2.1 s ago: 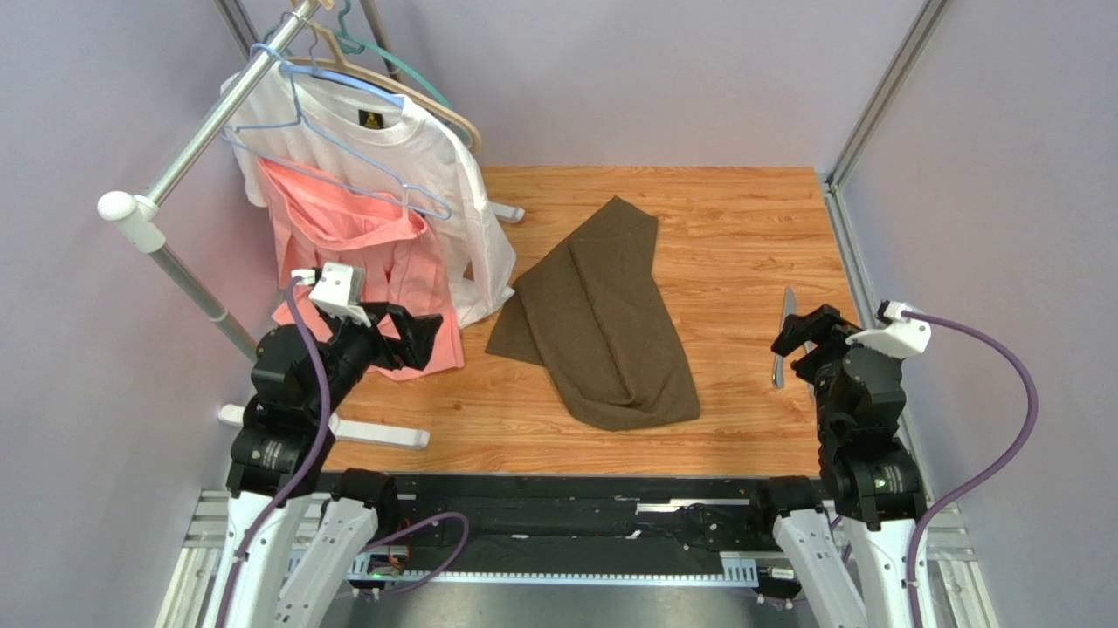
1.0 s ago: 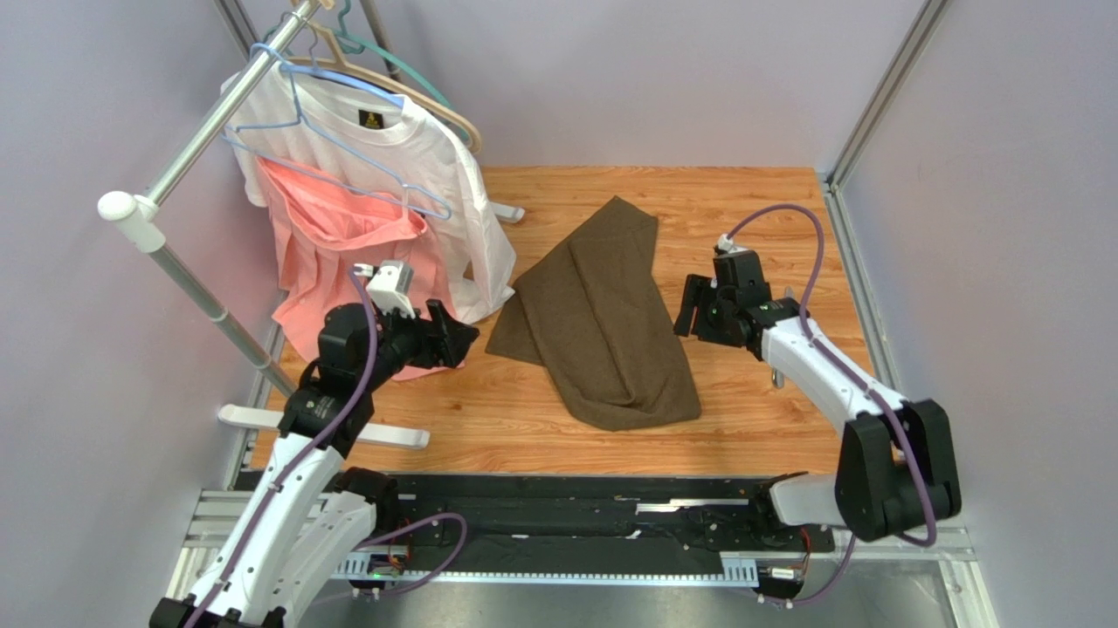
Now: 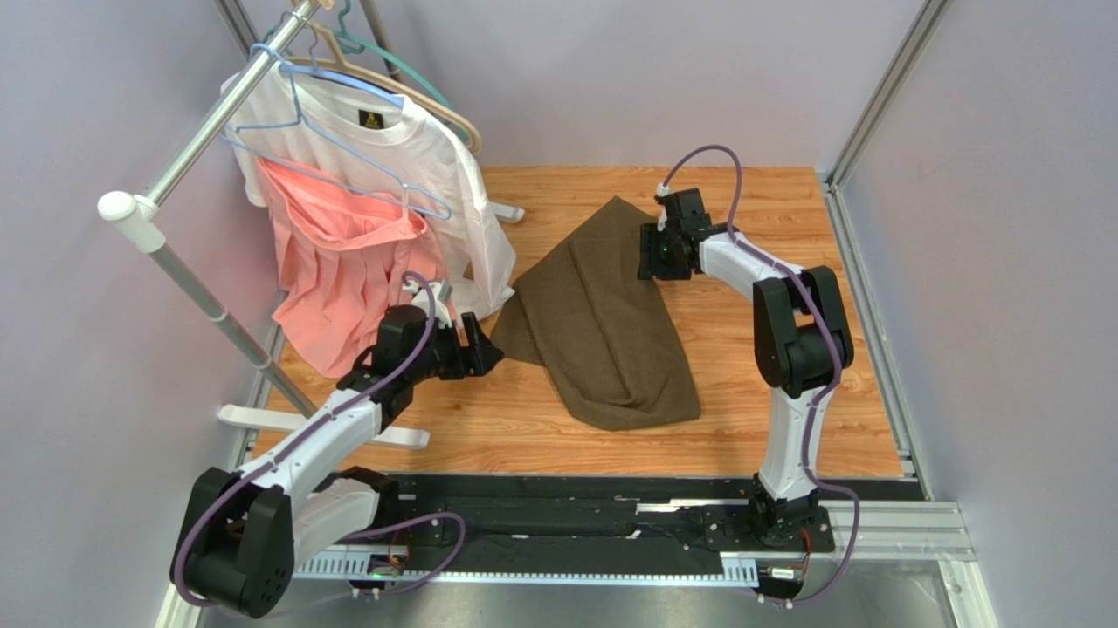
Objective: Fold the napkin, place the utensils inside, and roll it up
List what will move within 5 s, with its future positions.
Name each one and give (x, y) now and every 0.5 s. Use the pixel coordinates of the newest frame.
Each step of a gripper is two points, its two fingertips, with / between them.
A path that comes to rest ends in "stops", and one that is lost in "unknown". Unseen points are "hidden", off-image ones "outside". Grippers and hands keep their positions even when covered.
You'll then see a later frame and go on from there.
brown cloth napkin: (603, 324) (603, 324) (605, 325) (611, 326) (625, 326) (646, 324) (658, 323) stops
robot's left gripper: (472, 355)/(501, 353) (473, 355)/(503, 353) (473, 355)/(503, 353) (472, 351)/(502, 350) (493, 347)/(523, 348) (512, 337)/(541, 338) (514, 348)/(532, 348) (513, 350)/(530, 349) (515, 350)/(523, 350) (522, 347)/(522, 347) (508, 358)/(508, 358)
robot's right gripper: (642, 275)/(662, 276) (644, 285)/(656, 286) (657, 286)/(657, 286) (672, 284)/(672, 284) (713, 292)/(713, 292) (758, 300)/(758, 300) (761, 294)/(769, 296) (751, 285)/(765, 290) (747, 282)/(762, 287) (745, 279)/(761, 285) (707, 298)/(722, 303)

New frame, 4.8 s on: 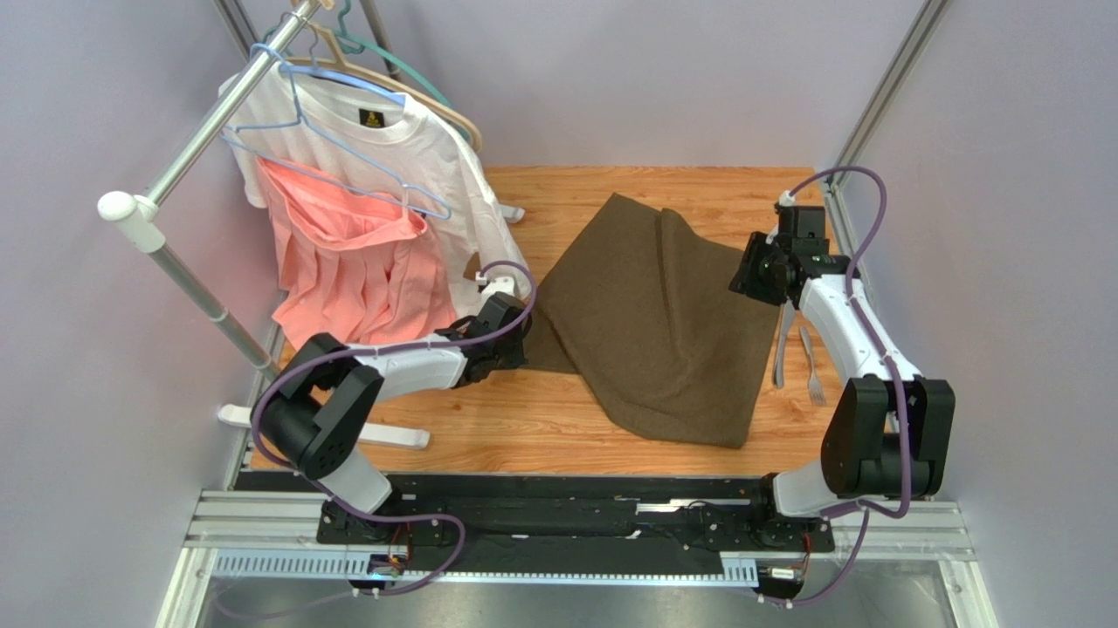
brown cloth napkin: (662, 324) (648, 328) (636, 329) (631, 323) (631, 323) (631, 323) (631, 323) (631, 323) (632, 324) (634, 331) (634, 333)
robot's left gripper: (515, 353)/(515, 353) (500, 367)/(500, 367) (474, 367)/(474, 367) (460, 359)/(483, 357) (561, 356)/(587, 373) (690, 427)/(696, 459) (702, 427)/(708, 455) (698, 423)/(704, 444) (699, 427)/(699, 427) (678, 384)/(687, 399) (635, 365)/(651, 376)
robot's right gripper: (732, 286)/(747, 292) (703, 311)/(718, 316) (700, 304)/(716, 310) (694, 285)/(709, 291) (738, 299)/(761, 310) (762, 303)/(785, 317) (759, 304)/(782, 319) (756, 302)/(778, 317) (751, 305)/(772, 319) (751, 309)/(772, 324) (734, 335)/(754, 348)

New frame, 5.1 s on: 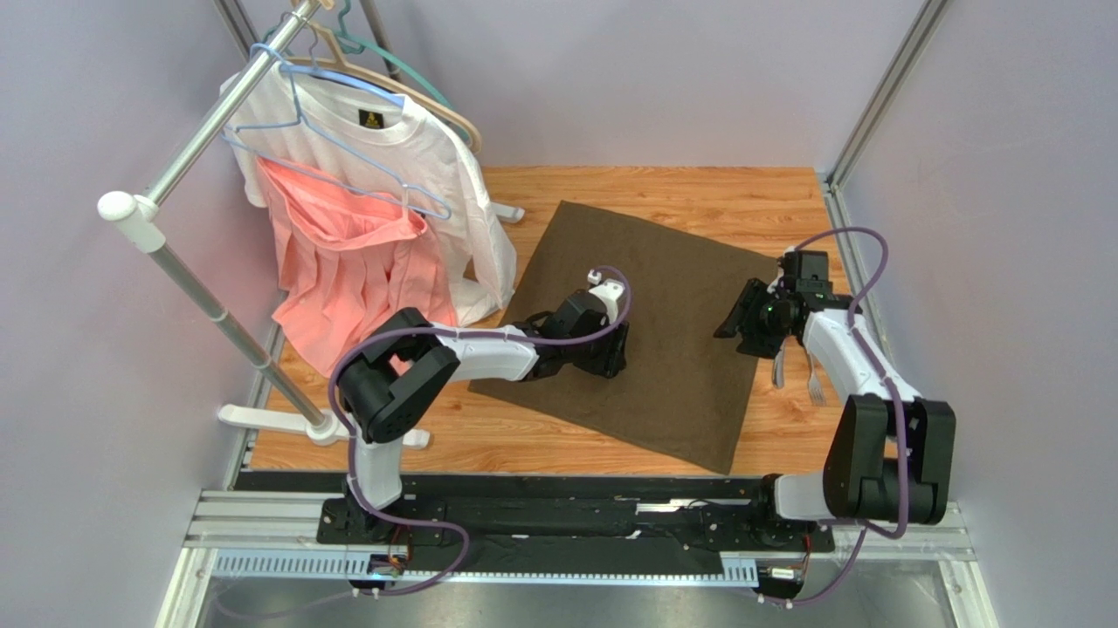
brown cloth napkin: (634, 333) (630, 326) (625, 310) (625, 310) (625, 310) (625, 310) (625, 310) (625, 310) (625, 310) (627, 321) (637, 343)
robot's left gripper: (608, 358)/(626, 365) (598, 344)/(617, 348) (602, 335)/(621, 341) (702, 402)/(709, 417) (734, 432)/(740, 447) (727, 426)/(735, 440) (726, 428)/(734, 443) (724, 429)/(731, 442) (727, 433)/(727, 433) (722, 456)/(722, 456) (737, 468)/(737, 468)
robot's right gripper: (718, 334)/(737, 346) (701, 329)/(718, 341) (703, 311)/(720, 323) (795, 288)/(814, 305) (798, 299)/(817, 317) (794, 305)/(813, 323) (790, 306)/(809, 324) (788, 305)/(806, 322) (788, 304)/(806, 322) (789, 307)/(806, 325) (807, 295)/(825, 313)

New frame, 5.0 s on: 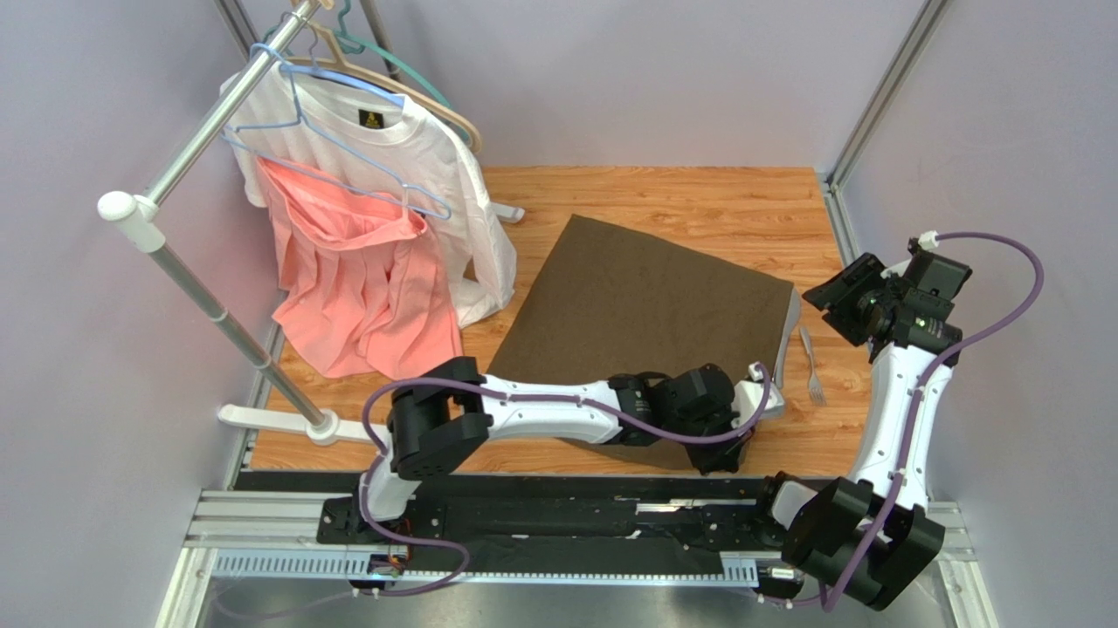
brown cloth napkin: (638, 344) (624, 333) (617, 322) (618, 311) (617, 307) (613, 299) stops
robot's left gripper: (737, 468)/(737, 468) (668, 347)/(668, 347) (637, 297)/(637, 297) (611, 245)/(611, 245) (600, 232)/(600, 232) (584, 213)/(584, 213) (582, 213)/(582, 213) (580, 209)/(580, 209) (577, 210)/(577, 210) (576, 206)/(576, 206) (566, 195)/(585, 214)

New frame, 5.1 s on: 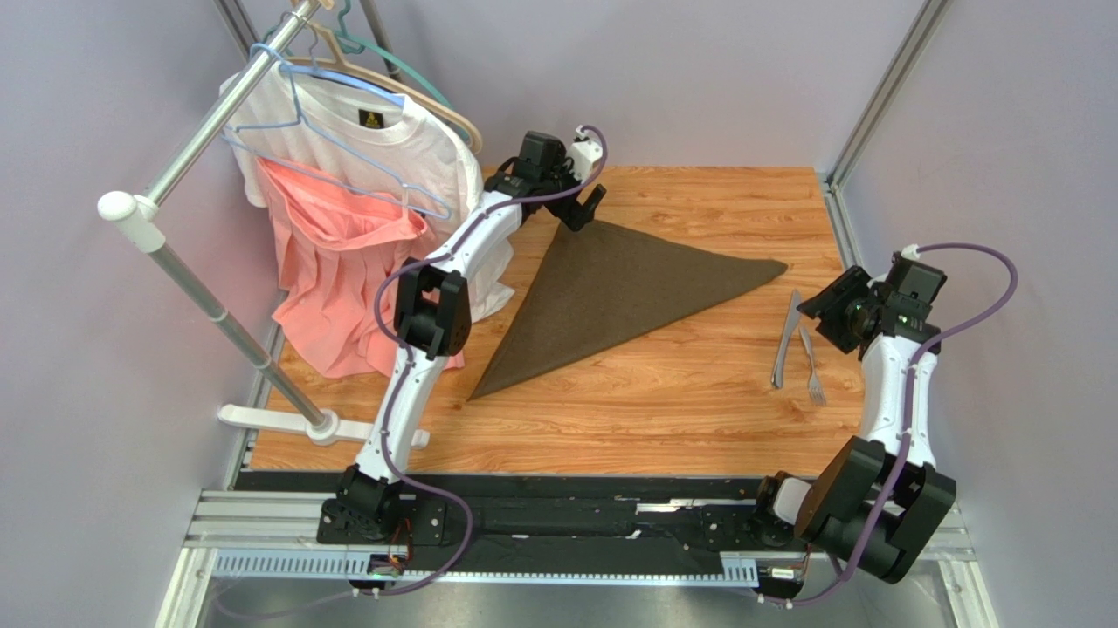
robot's left gripper: (566, 192)/(591, 217) (597, 205)/(625, 232) (577, 266)/(606, 285) (584, 272)/(613, 291) (574, 286)/(604, 304) (561, 292)/(591, 311) (546, 327)/(576, 345) (543, 348)/(572, 364) (537, 371)/(566, 387) (539, 375)/(566, 391) (537, 355)/(567, 375)
robot's right gripper: (800, 306)/(817, 325) (771, 305)/(788, 322) (769, 270)/(783, 287) (767, 265)/(779, 282) (774, 273)/(780, 280) (781, 275)/(781, 275) (793, 277)/(794, 278) (788, 286)/(800, 299) (783, 294)/(795, 308) (785, 313)/(797, 325) (781, 345)/(795, 356)

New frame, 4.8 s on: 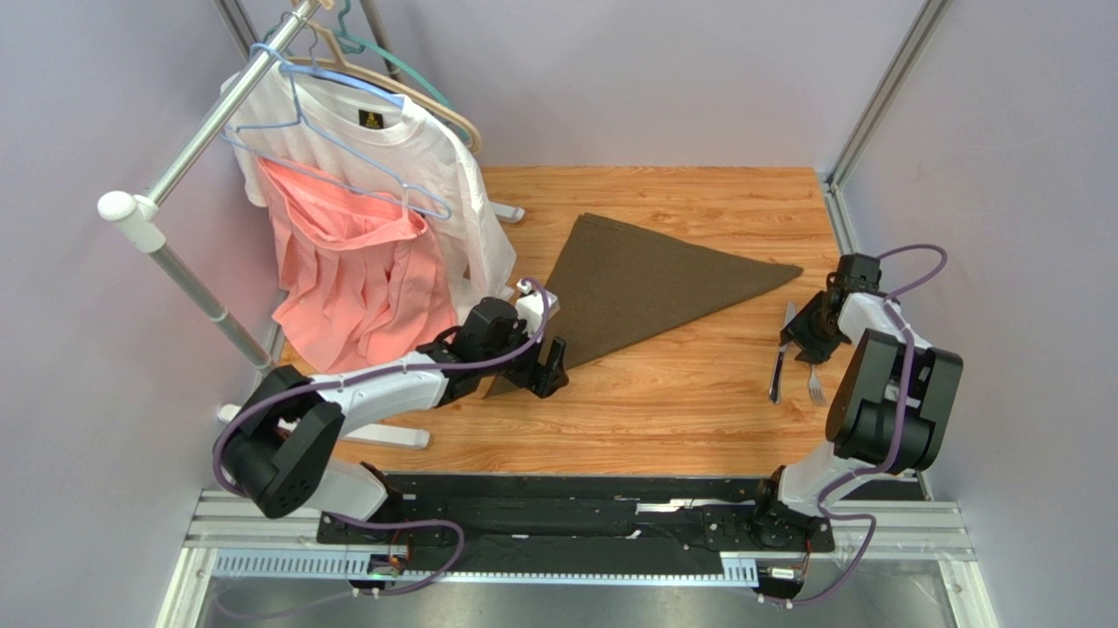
silver knife: (783, 351) (783, 351) (783, 351) (779, 349) (759, 354) (735, 347) (734, 347) (731, 347) stops
robot's right gripper: (784, 343)/(797, 355) (781, 348)/(796, 357) (777, 349)/(790, 357) (778, 351)/(779, 351) (757, 353)/(757, 353) (735, 327)/(735, 327) (729, 327)/(739, 331) (728, 359)/(744, 364) (723, 374)/(738, 379) (721, 373)/(731, 376) (722, 374)/(723, 374)

